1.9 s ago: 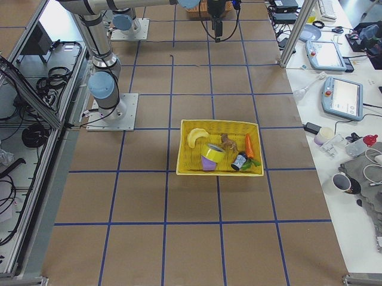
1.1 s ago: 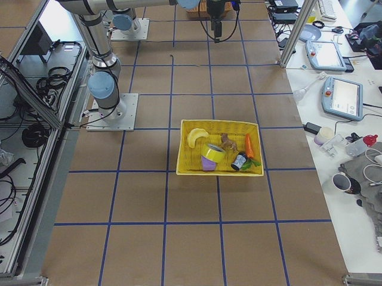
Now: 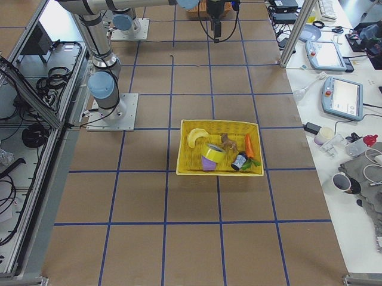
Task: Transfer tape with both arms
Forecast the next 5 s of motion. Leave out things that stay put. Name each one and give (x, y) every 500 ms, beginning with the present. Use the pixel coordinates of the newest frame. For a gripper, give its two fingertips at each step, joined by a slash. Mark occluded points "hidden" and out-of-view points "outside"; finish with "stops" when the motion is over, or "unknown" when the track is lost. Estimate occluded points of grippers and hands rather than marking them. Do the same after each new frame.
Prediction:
robot's right gripper: (214, 31)/(216, 42) (214, 31)/(216, 42) (214, 31)/(216, 42) (214, 31)/(217, 42) (216, 34)/(218, 46) (214, 56)/(216, 69) (210, 89)/(213, 101) (212, 124)/(217, 136) (215, 141)/(218, 154) (215, 149)/(217, 159) (216, 153)/(216, 157)

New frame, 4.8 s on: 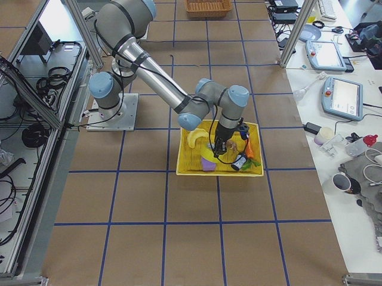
yellow tape roll: (211, 153) (213, 144) (220, 120) (227, 93) (233, 74) (236, 65) (237, 60) (234, 62) stops
robot's right gripper: (215, 153)/(216, 158) (218, 148)/(219, 151) (228, 122)/(230, 126) (235, 92)/(237, 95) (235, 74)/(236, 78) (237, 64)/(237, 67) (237, 62)/(237, 64) (235, 63)/(235, 65) (235, 54)/(236, 64) (230, 44)/(232, 55) (218, 31)/(222, 42)

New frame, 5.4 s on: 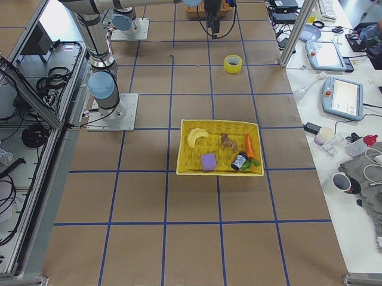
yellow tape roll: (233, 64) (233, 64) (233, 62) (233, 59) (234, 55) (234, 52) hidden hidden hidden hidden hidden
robot's left gripper: outside/(227, 3) (233, 25)/(235, 32) (235, 44)/(238, 50) (232, 55)/(235, 61) (231, 59)/(231, 62) (235, 38)/(235, 40) (232, 1)/(232, 3) outside outside outside/(215, 1) outside

